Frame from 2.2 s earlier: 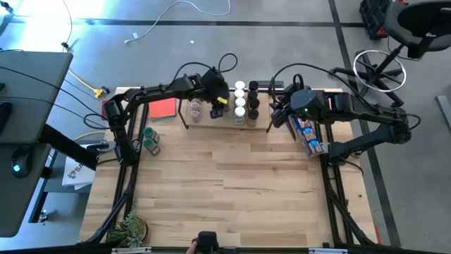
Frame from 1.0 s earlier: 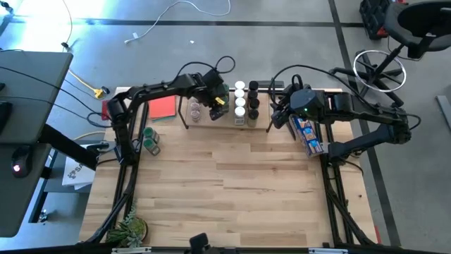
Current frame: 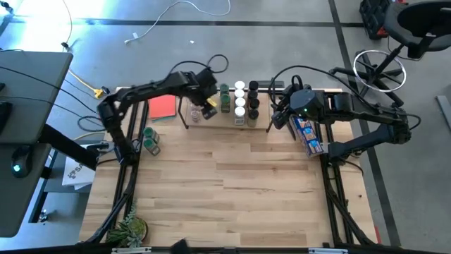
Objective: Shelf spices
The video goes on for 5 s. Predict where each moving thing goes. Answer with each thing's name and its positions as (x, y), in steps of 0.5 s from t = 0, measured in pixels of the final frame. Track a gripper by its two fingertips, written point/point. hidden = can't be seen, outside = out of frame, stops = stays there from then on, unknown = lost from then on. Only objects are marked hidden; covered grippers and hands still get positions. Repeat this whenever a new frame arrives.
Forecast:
green-lidded spice jar: (151, 147) (151, 147) (151, 147) (151, 147) (149, 148) (157, 153) (181, 159) (212, 156) (216, 149) (218, 149) (223, 150)
robot's left gripper: (208, 101)/(212, 108) (173, 125)/(182, 130) (155, 150)/(165, 154) (148, 143)/(159, 148) (138, 142)/(148, 148) (149, 148)/(157, 153) (173, 160)/(182, 161) (205, 159)/(214, 156) (211, 153)/(219, 148) (209, 154)/(220, 148) (215, 144)/(224, 145)
robot's right gripper: (272, 105)/(279, 98) (267, 101)/(274, 92) (267, 95)/(272, 86) (265, 97)/(270, 89) (263, 95)/(268, 86) (264, 93)/(269, 85) (264, 93)/(270, 85) (265, 98)/(269, 89) (267, 100)/(270, 90) (267, 100)/(271, 91) (269, 103)/(273, 93)

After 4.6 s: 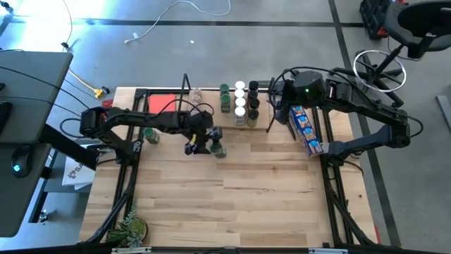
green-lidded spice jar: (218, 150) (224, 150) (224, 150) (227, 158) (229, 163) (229, 163) (229, 163) (229, 163) hidden hidden hidden
robot's left gripper: (210, 153)/(221, 148) (219, 141)/(225, 147) (216, 144)/(215, 156) (218, 162)/(217, 175) (224, 152)/(227, 165) (230, 150)/(231, 164) (233, 153)/(233, 166) (233, 147)/(234, 161) (225, 153)/(226, 167) (233, 156)/(233, 170) (233, 156)/(233, 170)
robot's right gripper: (267, 101)/(271, 91) (270, 103)/(273, 94) (277, 105)/(281, 96) (282, 103)/(286, 94) stops

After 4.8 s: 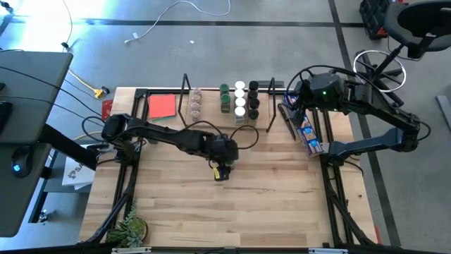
green-lidded spice jar: hidden hidden (228, 162) (228, 162) (227, 161) (227, 143) (227, 124) (228, 114) stops
robot's left gripper: (232, 155)/(233, 169) (235, 155)/(234, 169) (234, 150)/(232, 164) (234, 153)/(232, 167) (230, 155)/(229, 167) (223, 140)/(222, 149) (224, 107)/(223, 115) (229, 102)/(227, 113) (228, 102)/(226, 113) (226, 108)/(225, 114) (226, 110)/(226, 113)
robot's right gripper: (282, 104)/(287, 95) (283, 104)/(287, 96) (283, 104)/(288, 95) (283, 105)/(288, 96) (283, 105)/(288, 97) (282, 103)/(287, 94) (282, 99)/(288, 92) stops

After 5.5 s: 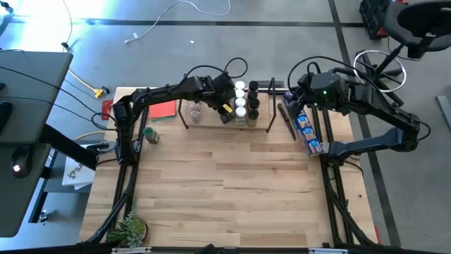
green-lidded spice jar: (151, 135) (151, 135) (151, 135) (151, 135) (151, 135) (151, 135) (151, 135) (151, 135) (151, 135) hidden (174, 146)
robot's left gripper: (228, 107)/(229, 108) (230, 104)/(230, 105) (231, 111)/(231, 112) (231, 116)/(231, 116) (231, 111)/(231, 111) (228, 109)/(228, 109) (174, 124)/(176, 125) (167, 120)/(170, 131) (153, 125)/(155, 137) (142, 129)/(143, 141) (148, 141)/(150, 149)

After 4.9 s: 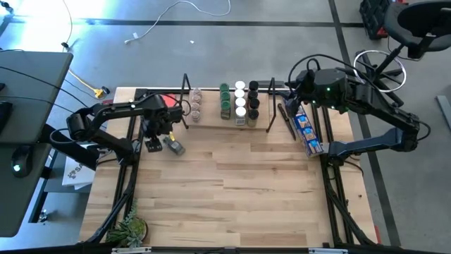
green-lidded spice jar: (173, 145) (179, 148) (182, 151) (199, 157) (225, 166) (228, 167) (227, 167) (227, 168) (230, 175) (231, 177) (233, 178)
robot's left gripper: (146, 137)/(149, 146) (165, 145)/(164, 152) (181, 144)/(181, 144) (205, 152)/(205, 152) (214, 155)/(213, 156) (217, 157)/(213, 169) (219, 162)/(215, 174) (222, 162)/(221, 175) (219, 163)/(219, 171) (217, 165)/(215, 172) (201, 169)/(201, 171)
robot's right gripper: (278, 92)/(284, 84) (278, 91)/(284, 84) (279, 89)/(286, 82) (280, 88)/(286, 82) (276, 99)/(281, 91) (272, 105)/(277, 101) (267, 111)/(273, 109) (263, 116)/(269, 113) (265, 117)/(271, 112) (276, 124)/(280, 117) (251, 161)/(255, 154)

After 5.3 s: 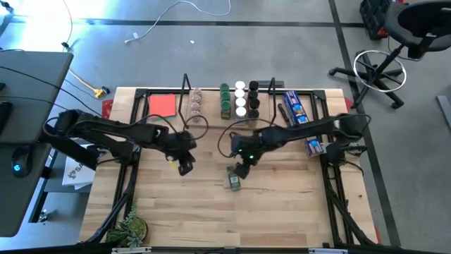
green-lidded spice jar: (233, 179) (231, 179) (230, 180) (228, 181) (228, 178) (225, 166) (223, 168) (213, 179) (210, 188) stops
robot's left gripper: (195, 160)/(196, 161) (193, 160)/(193, 161) (193, 160)/(193, 161) (192, 161)/(192, 162) (191, 162)/(191, 162) (185, 162)/(185, 163) (185, 153)/(185, 154) (178, 156)/(178, 157) (177, 163)/(177, 164) (177, 164)/(177, 165) (181, 171)/(181, 172)
robot's right gripper: (238, 172)/(243, 165) (224, 169)/(233, 164) (221, 166)/(233, 163) (222, 170)/(234, 169) (222, 173)/(230, 172) (212, 161)/(215, 154) (225, 180)/(218, 173) (209, 189)/(203, 181) (208, 196)/(201, 187) (210, 196)/(203, 186) (222, 180)/(218, 169)

